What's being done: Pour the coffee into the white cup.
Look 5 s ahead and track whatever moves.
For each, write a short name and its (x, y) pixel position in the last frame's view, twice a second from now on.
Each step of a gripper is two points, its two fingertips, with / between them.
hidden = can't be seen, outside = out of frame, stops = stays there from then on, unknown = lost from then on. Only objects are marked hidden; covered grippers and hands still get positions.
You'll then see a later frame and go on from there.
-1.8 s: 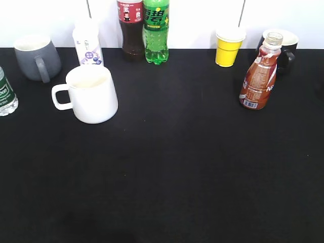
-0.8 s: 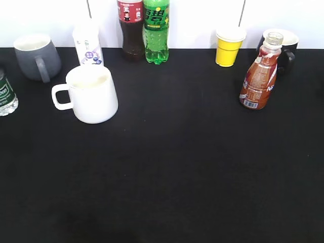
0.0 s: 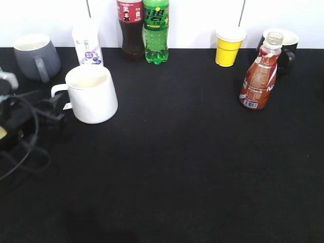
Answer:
white mug: (89, 94) (90, 93) (124, 92) (130, 96) (132, 98) (132, 97) (152, 92) (187, 82) (222, 72) (233, 78) (233, 81)
brown Nescafe coffee bottle: (260, 74) (260, 74) (260, 74) (260, 74) (261, 73) (261, 71) (269, 57) (281, 35) (293, 12) (296, 4) (295, 4)
robot's left gripper: (40, 97)/(61, 98) (67, 83)/(69, 84) (111, 68)/(113, 69) (120, 72)/(122, 73) (120, 72)/(122, 73) (119, 72)/(121, 73) (120, 73)/(122, 74) (201, 60)/(203, 62) (210, 37)/(213, 38) (216, 48)/(218, 50) (216, 49)/(218, 50)
robot's right gripper: outside outside outside outside (276, 109)/(305, 103) (241, 81)/(263, 77) (238, 82)/(257, 78) (263, 13)/outside (269, 19)/outside (273, 16)/outside (274, 16)/outside

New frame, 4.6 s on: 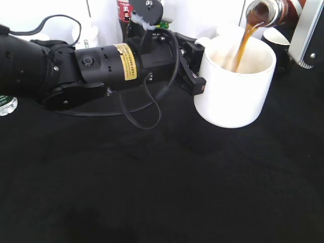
white mug: (233, 81) (232, 82) (232, 82) (227, 77) (177, 73) (113, 82) (99, 86) stops
brown Nescafe coffee bottle: (296, 4) (295, 5) (293, 6) (290, 4) (287, 5) (289, 8) (290, 8) (280, 25) (257, 65) (254, 74) (254, 74)
robot's left gripper: (216, 48)/(218, 50) (216, 49)/(218, 50) (216, 49)/(218, 51) (216, 49)/(218, 51) (163, 41)/(165, 42) (77, 52)/(80, 53) (69, 74)/(76, 74) (60, 81)/(72, 83) (41, 60)/(55, 65) (44, 63)/(58, 69) (12, 120)/(28, 120)
robot's right gripper: (273, 16)/outside (275, 15)/outside (276, 15)/outside (275, 14)/outside (267, 11)/outside (268, 11)/outside (268, 11)/outside (263, 30)/(287, 23) (235, 82)/(253, 77) (235, 88)/(258, 82) (289, 93)/(320, 86)

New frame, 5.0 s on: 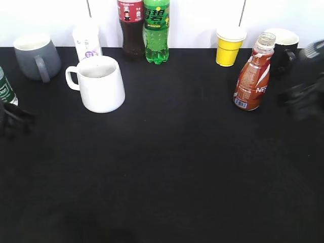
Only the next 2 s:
robot's left gripper: (18, 118)/(33, 119) outside outside stops
robot's right gripper: (282, 97)/(312, 89) outside outside stops

